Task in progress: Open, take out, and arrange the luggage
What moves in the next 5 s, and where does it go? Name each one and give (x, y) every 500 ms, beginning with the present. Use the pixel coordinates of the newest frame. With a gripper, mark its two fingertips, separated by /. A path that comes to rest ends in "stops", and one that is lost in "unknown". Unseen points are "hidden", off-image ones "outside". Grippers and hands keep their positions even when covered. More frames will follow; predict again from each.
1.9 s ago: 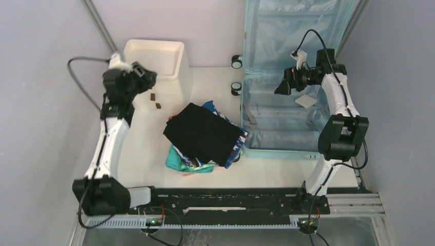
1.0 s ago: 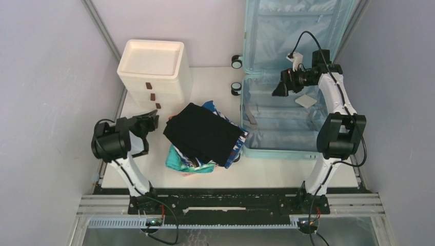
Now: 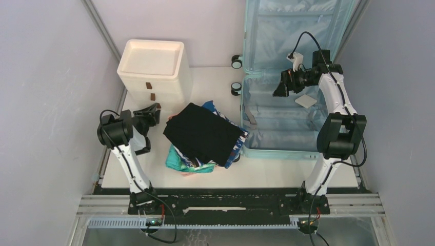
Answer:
cream drawer with brown pull tab: (160, 103) (160, 103) (160, 103) (160, 103) (160, 103) (159, 104) (157, 107) (155, 111) stops
robot's left gripper: (159, 109)/(156, 103) (157, 104)/(157, 103) (158, 107)/(156, 103) (159, 108)/(157, 104) (158, 106)/(158, 106) (157, 108)/(157, 108) (155, 115)/(155, 115) (151, 125)/(151, 124) (150, 125)/(147, 116) (136, 125)/(142, 114) (128, 117)/(138, 103)
robot's right gripper: (273, 95)/(284, 90) (273, 95)/(284, 90) (273, 95)/(284, 90) (273, 95)/(284, 90) (273, 95)/(284, 90) (273, 95)/(284, 90) (273, 95)/(284, 90) (275, 95)/(286, 90) (292, 103)/(307, 97) (295, 104)/(307, 94) (301, 105)/(308, 97)

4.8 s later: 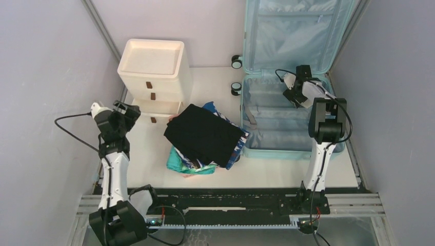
small white box with orange stripe: (306, 101) hidden hidden (296, 89) (272, 80) (263, 77) (253, 75) (251, 74) (226, 80) (202, 90) (174, 94)
robot's left gripper: (128, 120)/(137, 107) (134, 111)/(144, 99) (138, 93)/(145, 83) (168, 83)/(175, 79) (207, 73)/(211, 71) (233, 73)/(236, 70) (246, 73)/(247, 72) (246, 71)/(246, 71) (221, 78)/(221, 78) (197, 88)/(197, 88) (168, 94)/(168, 94)
robot's right gripper: (298, 106)/(308, 96) (306, 101)/(308, 98) (306, 96)/(306, 96) (296, 86)/(297, 85) (276, 76)/(276, 76) (264, 69)/(263, 69) (258, 69)/(257, 69) (255, 71)/(254, 71) (257, 75)/(255, 74) (263, 75)/(267, 75) (265, 79)/(271, 77)

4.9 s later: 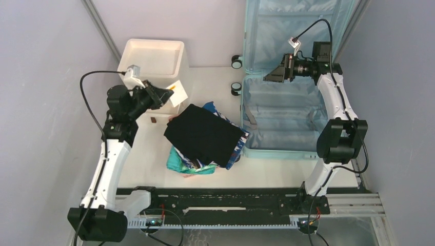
small white box with orange stripe: (176, 93) (161, 102) (152, 109) (152, 110) (150, 108) (150, 108) (151, 105) hidden hidden hidden hidden
cream drawer with brown pull tab: (155, 111) (155, 111) (155, 111) (155, 111) (155, 111) (155, 111) (156, 109) (160, 102) stops
robot's left gripper: (171, 91)/(171, 91) (153, 110)/(153, 109) (145, 109)/(145, 108) (148, 109)/(148, 107) (145, 105)/(146, 99) (142, 116)/(142, 116) (150, 125)/(150, 125) (152, 100)/(152, 99) (134, 95)/(135, 92) (112, 44)/(124, 34) (106, 30)/(121, 24)
robot's right gripper: (265, 78)/(270, 76) (265, 80)/(271, 77) (264, 78)/(271, 77) (263, 78)/(270, 77) (264, 78)/(270, 77) (263, 79)/(270, 77) (263, 79)/(270, 77) (265, 80)/(272, 78) (285, 79)/(296, 73) (312, 56)/(331, 50) (325, 33)/(348, 31)

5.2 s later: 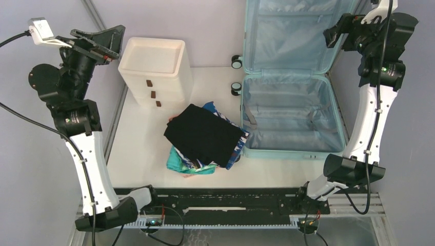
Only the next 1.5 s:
robot's left gripper: (107, 30)/(121, 25) (106, 37)/(122, 32) (106, 44)/(123, 40) (105, 47)/(122, 42)

